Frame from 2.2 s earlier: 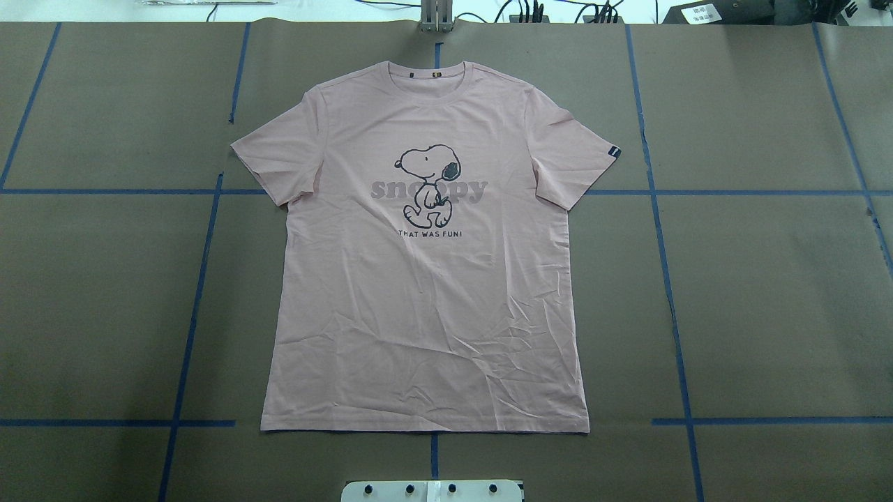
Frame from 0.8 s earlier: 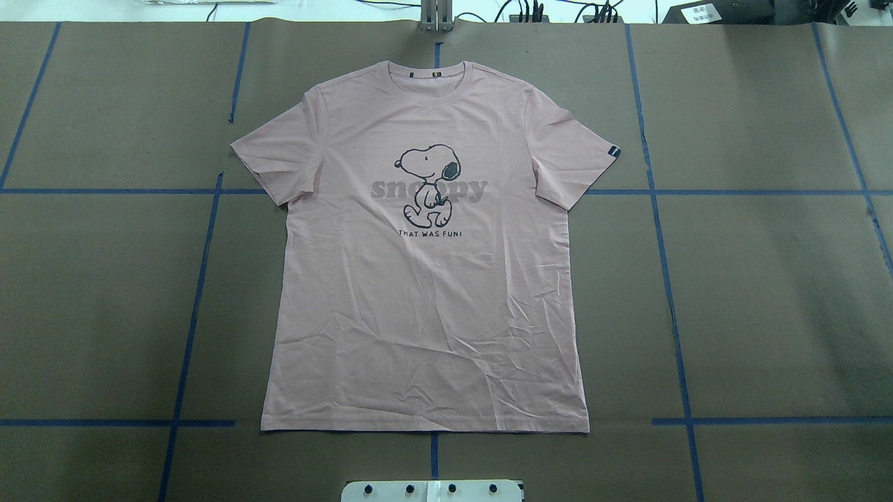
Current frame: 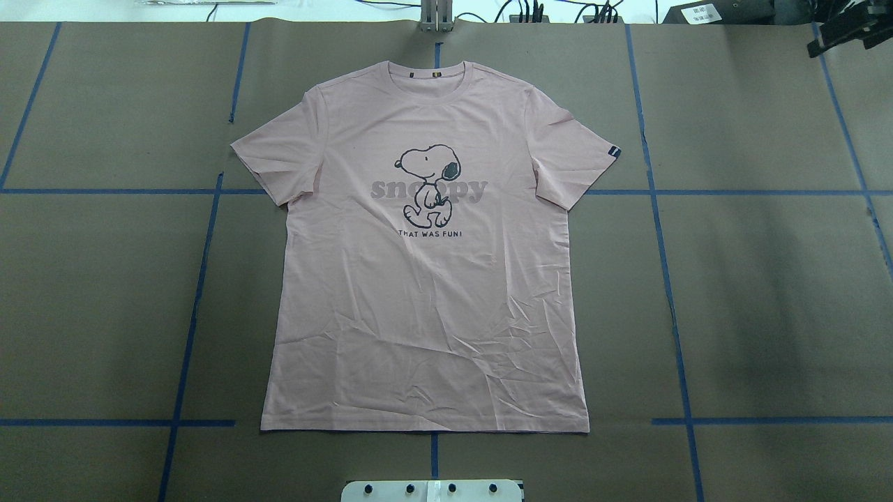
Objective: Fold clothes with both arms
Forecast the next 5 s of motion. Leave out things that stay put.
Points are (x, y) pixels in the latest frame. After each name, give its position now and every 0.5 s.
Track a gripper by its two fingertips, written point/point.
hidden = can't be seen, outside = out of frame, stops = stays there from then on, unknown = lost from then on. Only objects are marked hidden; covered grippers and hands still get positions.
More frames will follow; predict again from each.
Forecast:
robot's left gripper: outside outside outside/(14, 39) outside/(17, 41) outside/(18, 43) outside/(19, 43) outside/(19, 43) outside/(19, 44) outside/(19, 45) outside/(30, 52) (84, 68)/(124, 84)
robot's right gripper: (806, 53)/(857, 46) (670, 74)/(716, 77) (600, 118)/(637, 122) (594, 139)/(625, 142) (597, 146)/(624, 148) (599, 151)/(622, 153) (606, 146)/(607, 146) (569, 133)/(570, 133) (512, 131)/(514, 132) (484, 122)/(516, 127) (514, 78)/(565, 81)

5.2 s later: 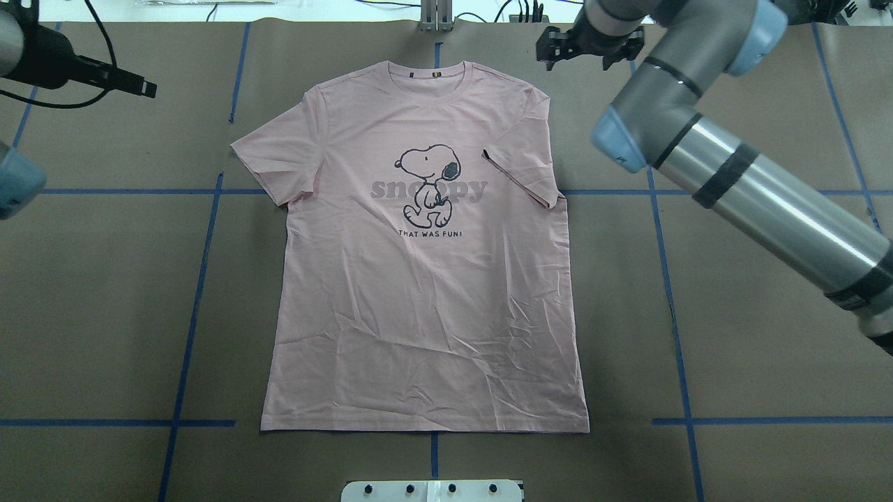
robot's left gripper: (120, 83)/(159, 94) (195, 121)/(228, 122) (224, 142)/(251, 142) (229, 147)/(252, 148) (246, 145)/(247, 145) (261, 133)/(262, 133) (315, 123)/(316, 123) (333, 132)/(355, 131) (329, 136)/(380, 138) (327, 183)/(381, 187) (312, 272)/(368, 272)
robot's right gripper: (555, 67)/(607, 66) (682, 72)/(729, 67) (705, 80)/(751, 75) (705, 80)/(751, 76) (705, 80)/(751, 75) (704, 78)/(750, 73) (702, 76)/(749, 72) (699, 75)/(746, 71) (666, 78)/(713, 80) (587, 170)/(641, 180) (567, 310)/(623, 327)

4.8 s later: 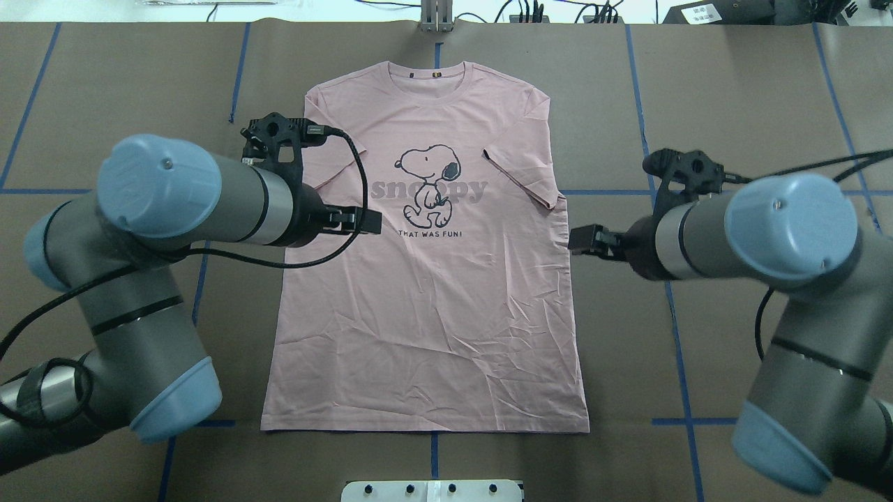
robot's left gripper: (320, 225)/(375, 227) (300, 324)/(352, 318) (267, 380)/(304, 373) (260, 393)/(295, 387) (260, 405)/(295, 400) (262, 409)/(293, 405) (276, 413)/(284, 412) (280, 414)/(282, 414) (284, 415)/(285, 414) stops
robot's right gripper: (575, 249)/(632, 263) (560, 356)/(614, 373) (566, 374)/(618, 390) (566, 373)/(619, 389) (567, 372)/(619, 388) (566, 372)/(618, 388) (566, 372)/(618, 388) (567, 376)/(616, 392) (573, 395)/(603, 406) (565, 409)/(598, 420) (567, 418)/(597, 428)

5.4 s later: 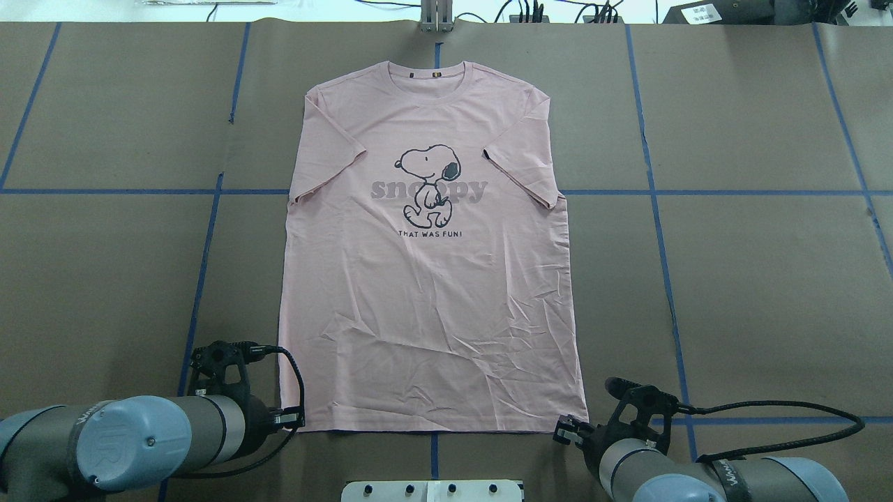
pink Snoopy T-shirt: (430, 250) (430, 250) (430, 251) (430, 265) (426, 263) (422, 261) (416, 251) (410, 242) (408, 236) stops
robot's left gripper: (289, 415)/(290, 415) (289, 415)/(290, 415) (291, 415)/(292, 415) (284, 434)/(286, 433) (247, 448)/(249, 448) (264, 337)/(266, 337) (258, 243)/(259, 243) (257, 189)/(259, 189) (260, 173)/(262, 173) (245, 165)/(274, 170) (217, 176)/(267, 186)
robot's right gripper: (568, 421)/(597, 430) (572, 420)/(580, 423) (571, 417)/(572, 417) (590, 403)/(591, 404) (629, 403)/(631, 403) (596, 313)/(597, 314) (555, 208)/(556, 208) (532, 150)/(533, 150) (530, 137)/(531, 137) (517, 132)/(542, 137) (511, 122)/(562, 127)

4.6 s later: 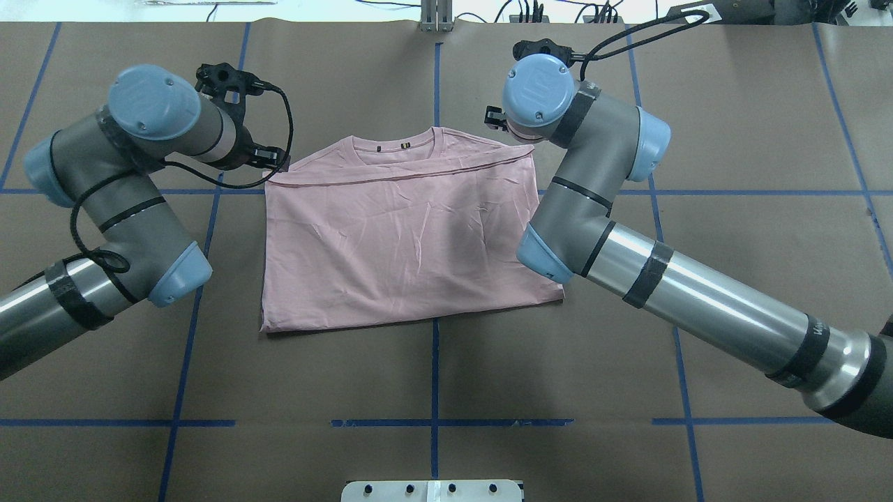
pink Snoopy T-shirt: (410, 231) (410, 231) (410, 231) (410, 231) (410, 231) (410, 231) (395, 222) (366, 209) (335, 173) (327, 166) (326, 166)
robot's left gripper: (239, 160)/(278, 168) (214, 195)/(265, 204) (242, 287)/(287, 286) (257, 315)/(292, 312) (263, 324)/(292, 322) (278, 326)/(278, 326) (241, 282)/(241, 282) (207, 168)/(208, 168) (214, 76)/(215, 76) (200, 67)/(218, 73) (180, 63)/(224, 78)
robot's right gripper: (513, 130)/(544, 135) (515, 121)/(566, 126) (519, 120)/(570, 125) (519, 119)/(570, 124) (520, 119)/(571, 124) (523, 121)/(574, 126) (526, 123)/(577, 128) (527, 124)/(578, 129) (526, 123)/(577, 129) (512, 121)/(563, 129) (448, 133)/(491, 150)

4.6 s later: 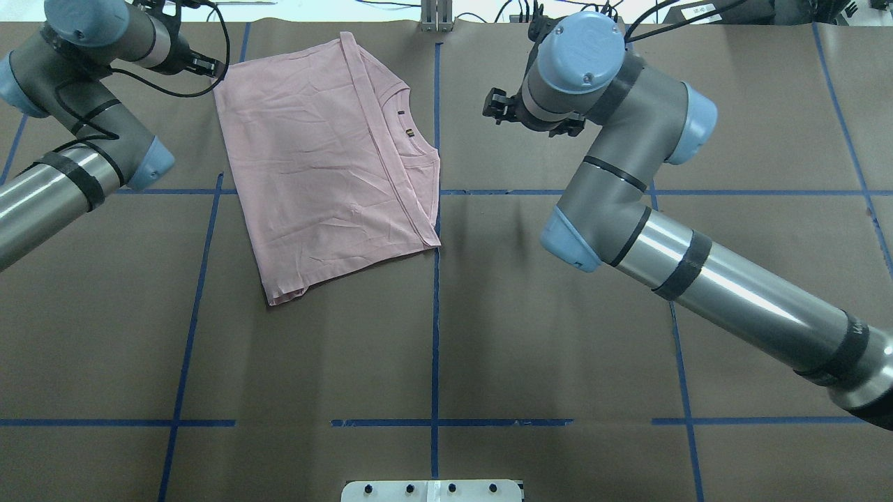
pink Snoopy T-shirt: (326, 166) (326, 166) (326, 166) (326, 166) (326, 166) (327, 166) (327, 168) (328, 169) (362, 200) (392, 233) (405, 257)
robot's left gripper: (194, 66)/(220, 75) (180, 63)/(224, 78) (181, 62)/(225, 77) (182, 61)/(226, 76) (184, 61)/(228, 76) (183, 62)/(227, 77) (181, 64)/(225, 80) (182, 63)/(226, 78) (185, 61)/(229, 76) (204, 67)/(248, 81) (247, 110)/(291, 117)
robot's right gripper: (500, 121)/(550, 132) (433, 143)/(473, 159) (404, 177)/(440, 190) (405, 197)/(437, 210) (405, 211)/(436, 222) (407, 220)/(434, 230) (420, 229)/(422, 230) (421, 231)/(422, 232) (456, 243)/(458, 244) (482, 310)/(484, 311) (475, 349)/(478, 350)

